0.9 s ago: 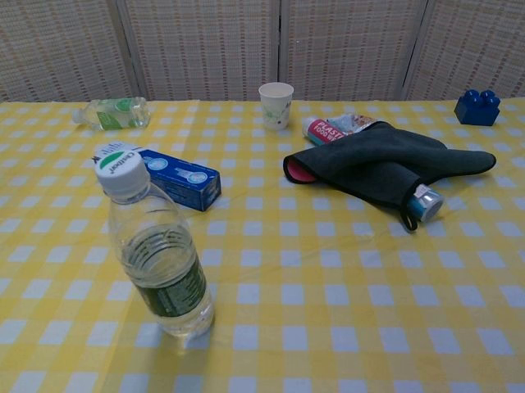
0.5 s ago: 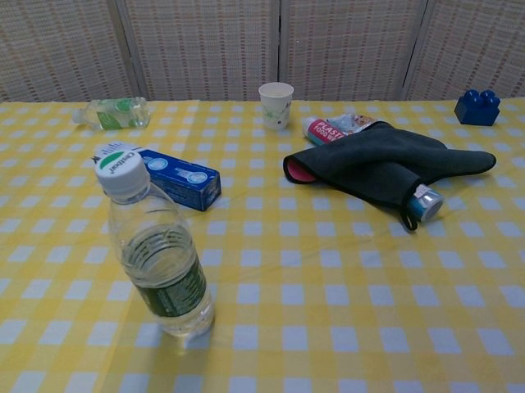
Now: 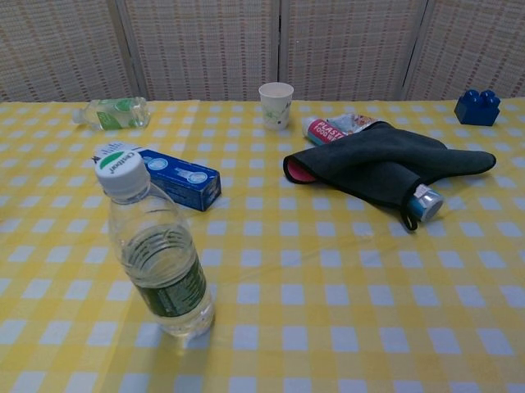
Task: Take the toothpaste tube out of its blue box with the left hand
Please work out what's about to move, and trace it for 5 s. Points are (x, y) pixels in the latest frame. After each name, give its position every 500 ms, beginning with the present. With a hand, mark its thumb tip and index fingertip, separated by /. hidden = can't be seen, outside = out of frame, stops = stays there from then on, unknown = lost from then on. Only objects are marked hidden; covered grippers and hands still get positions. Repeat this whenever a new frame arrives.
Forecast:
blue toothpaste box: (158, 174) (158, 174) (158, 174) (158, 174) (158, 174) (158, 174) (163, 174) (189, 134) (203, 64) (186, 47) (98, 112)
white toothpaste tube: hidden hidden hidden hidden hidden hidden hidden hidden (171, 139) (202, 165) (202, 165)
left robot hand: outside (2, 156)/(52, 70) (85, 161)/(139, 95) (125, 179)/(185, 125) (156, 188)/(203, 151) (170, 199)/(208, 166) (187, 197)/(211, 163) (203, 134)/(213, 84) (213, 52)/(215, 7) (194, 32)/(199, 0) (114, 124)/(141, 76)

